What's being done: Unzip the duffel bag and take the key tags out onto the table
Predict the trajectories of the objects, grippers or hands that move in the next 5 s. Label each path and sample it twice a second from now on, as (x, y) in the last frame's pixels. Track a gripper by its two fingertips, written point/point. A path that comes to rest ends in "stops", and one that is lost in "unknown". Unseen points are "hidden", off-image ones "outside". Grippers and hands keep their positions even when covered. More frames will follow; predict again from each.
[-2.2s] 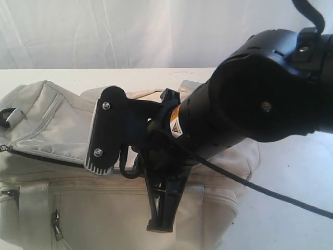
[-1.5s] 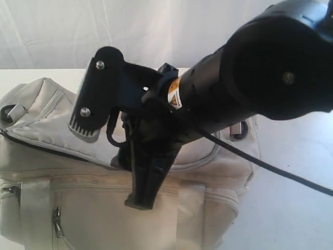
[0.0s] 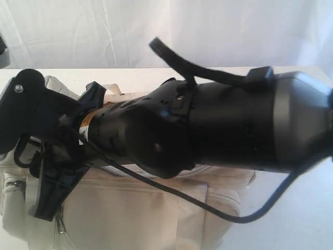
beige duffel bag: (128, 166) (128, 166) (128, 166) (128, 166) (128, 166) (128, 166) (128, 166) (128, 166) (128, 162) (128, 157) (129, 154)
robot's left gripper: outside outside outside/(1, 109) (26, 81)/(29, 83) (45, 72)/(48, 75) (18, 42)/(41, 65) outside/(17, 50) outside outside (56, 134)/(58, 136) (113, 106)/(114, 106)
robot's right gripper: (31, 165)/(48, 134) (42, 166)/(43, 163) (40, 178)/(41, 175) (44, 184)/(45, 181) (45, 184)/(47, 181) (44, 211)/(60, 179) (87, 210)/(101, 175) (105, 204)/(116, 176) (107, 164)/(108, 162) (126, 79)/(127, 78) (118, 55)/(118, 54)

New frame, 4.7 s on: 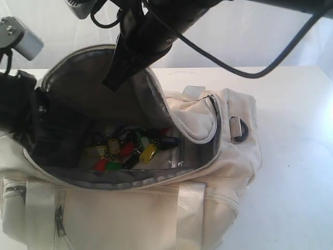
robot's left gripper: (86, 120)/(87, 121) (118, 83)/(120, 84) (124, 78)/(125, 78) (119, 57)/(121, 58) (105, 52)/(107, 53) (90, 26)/(92, 27) (35, 96)/(37, 96) (21, 125)/(22, 126) (38, 149)/(40, 150) (40, 149)/(42, 150) (42, 148)/(43, 149)
robot's right gripper: (127, 59)/(128, 58) (115, 51)/(115, 49) (113, 52)/(128, 33) (118, 154)/(125, 144) (182, 68)/(189, 61) (181, 52)/(189, 46) (157, 98)/(164, 95) (149, 114)/(149, 114) (136, 135)/(156, 130) (130, 144)/(153, 137) (123, 149)/(146, 143)

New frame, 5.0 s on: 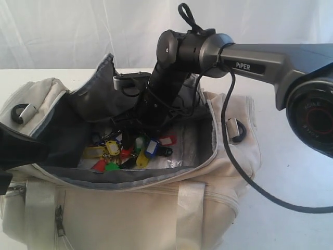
ring of colourful key tags: (130, 149) (125, 152) (127, 143) (147, 112) (188, 47) (237, 75) (287, 126) (296, 162) (278, 188) (276, 195) (279, 195)
robot's right gripper: (123, 149)/(146, 143) (126, 161)/(137, 159) (135, 142)/(145, 139) (146, 103)/(156, 99) (195, 24)/(207, 18) (284, 2)/outside outside (310, 172)/(323, 169) (274, 187)/(285, 186) (265, 194)/(281, 193) (272, 169)/(300, 166)

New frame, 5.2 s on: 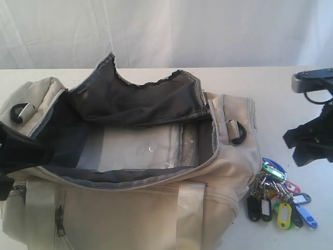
robot's left gripper: (46, 151)/(47, 152) (43, 147)/(44, 148) (42, 145)/(44, 146) (21, 118)/(23, 119) outside outside outside outside outside outside outside
robot's right gripper: (296, 164)/(326, 160) outside outside stops

